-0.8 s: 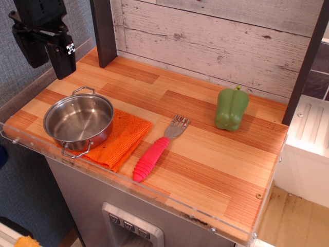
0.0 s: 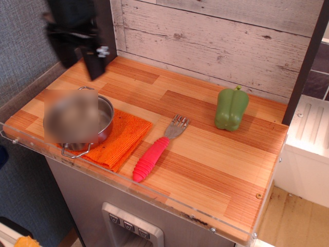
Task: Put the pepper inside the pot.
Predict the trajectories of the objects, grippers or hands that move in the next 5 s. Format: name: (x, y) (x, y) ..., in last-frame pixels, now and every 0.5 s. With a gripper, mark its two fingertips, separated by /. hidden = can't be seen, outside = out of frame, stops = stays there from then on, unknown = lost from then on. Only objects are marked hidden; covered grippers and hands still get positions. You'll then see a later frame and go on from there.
green bell pepper: (231, 109) (231, 109) (231, 109) (231, 109) (234, 110) (205, 105) (153, 97) (101, 88) (79, 108) (76, 122) (71, 119)
black robot gripper: (70, 66)/(96, 78) (156, 68)/(189, 84) (194, 82)/(230, 97) (208, 99)/(245, 113) (213, 113)/(250, 127) (182, 114)/(217, 127) (130, 107)/(162, 120) (78, 100)/(108, 114) (54, 105)/(85, 119) (55, 107)/(87, 125) (73, 83)/(109, 100)

